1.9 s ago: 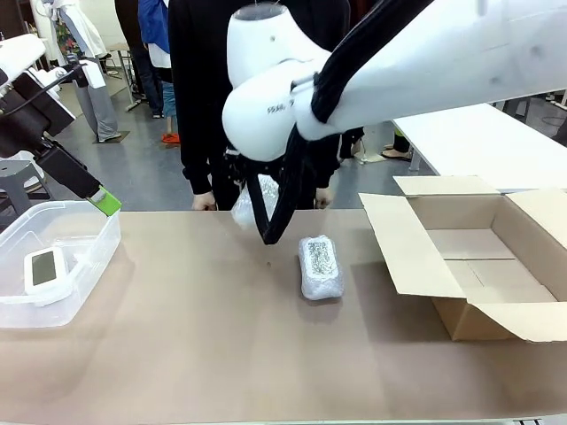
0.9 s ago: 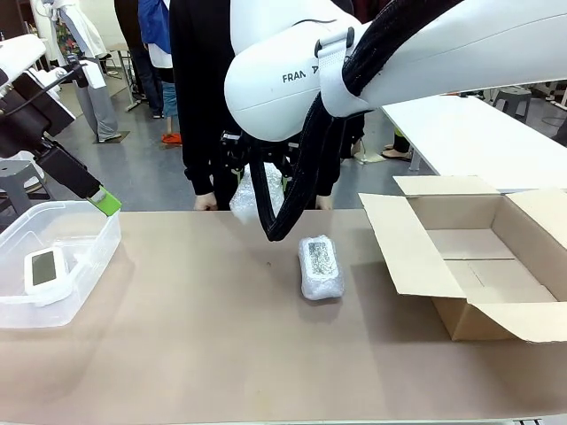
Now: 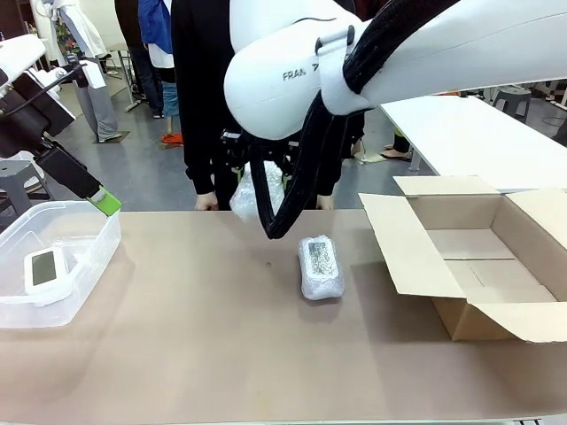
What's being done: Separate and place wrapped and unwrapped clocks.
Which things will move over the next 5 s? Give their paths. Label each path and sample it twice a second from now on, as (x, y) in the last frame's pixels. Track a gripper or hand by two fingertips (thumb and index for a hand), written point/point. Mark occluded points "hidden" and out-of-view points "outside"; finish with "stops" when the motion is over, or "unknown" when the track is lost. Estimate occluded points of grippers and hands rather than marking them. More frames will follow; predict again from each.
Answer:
bubble-wrapped clock: (258, 190) (345, 176) (443, 201) (466, 222) (463, 253) (467, 261) (470, 268) stops
robot's right gripper: (281, 185)/(243, 179) (380, 163)/(343, 159) (462, 199)/(425, 195) (482, 220)/(447, 216) (480, 249)/(446, 246) (491, 259)/(450, 255) (499, 233)/(455, 228) (522, 183)/(472, 177) (520, 176)/(470, 172) stops

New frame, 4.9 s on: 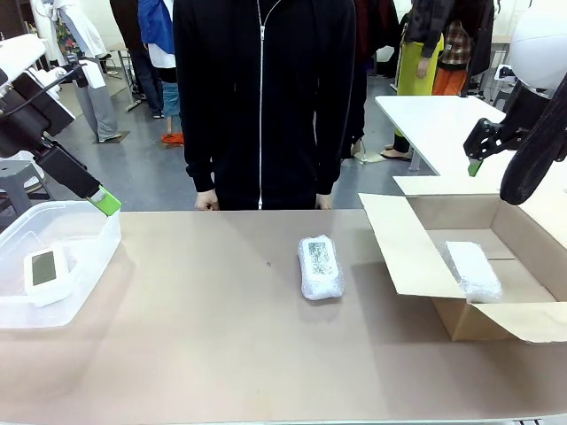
hand on the right: (317, 208)/(323, 211) (317, 208)/(323, 211) (317, 208)/(323, 211) (317, 208)/(323, 211) (317, 208)/(323, 211) (317, 208)/(323, 211) (317, 208)/(323, 211) (296, 191)/(314, 203) (269, 171)/(303, 192) (266, 169)/(302, 194) (268, 171)/(303, 199)
robot's right gripper: (523, 176)/(473, 172) (523, 176)/(473, 172) (485, 178)/(443, 172) (393, 162)/(368, 159) (367, 155)/(349, 161) (376, 165)/(363, 181) stops

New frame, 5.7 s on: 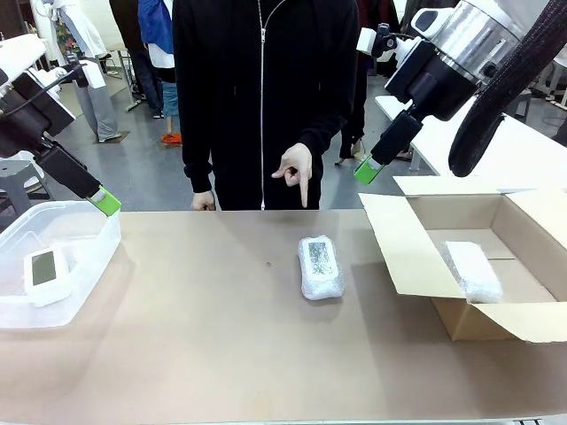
robot's right gripper: (374, 164)/(360, 179) (364, 177)/(340, 189) (364, 177)/(340, 189) (362, 182)/(333, 193) (361, 184)/(332, 194) (340, 221)/(297, 236) (343, 252)/(301, 267) (336, 254)/(295, 262) (339, 261)/(300, 270) (343, 261)/(305, 270) (338, 258)/(300, 265)

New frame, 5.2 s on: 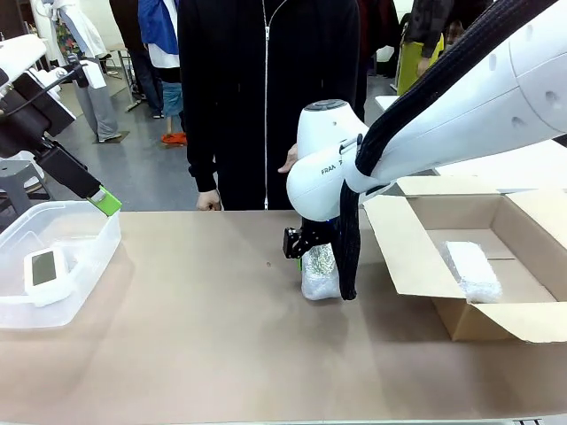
bubble-wrapped clock: (321, 267) (321, 267) (321, 267) (320, 267) (320, 267) (322, 236) (325, 205) (328, 174) (328, 174) (328, 174) (344, 171)
robot's right gripper: (337, 260)/(299, 267) (337, 262)/(299, 269) (336, 264)/(298, 270) (330, 267)/(306, 271) (332, 264)/(301, 268) (336, 218)/(301, 222) (346, 170)/(308, 174) stops

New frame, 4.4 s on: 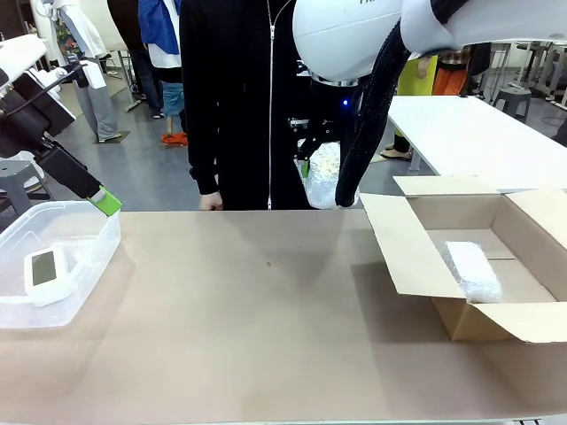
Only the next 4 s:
bubble-wrapped clock: (328, 174) (328, 174) (409, 159) (491, 188) (505, 218) (519, 249) (531, 274) stops
robot's right gripper: (345, 169)/(306, 173) (345, 169)/(306, 173) (430, 154)/(390, 158) (509, 181)/(469, 183) (523, 222)/(485, 223) (518, 242)/(480, 244) (530, 225)/(484, 228) (546, 175)/(493, 176) (542, 163)/(486, 164)

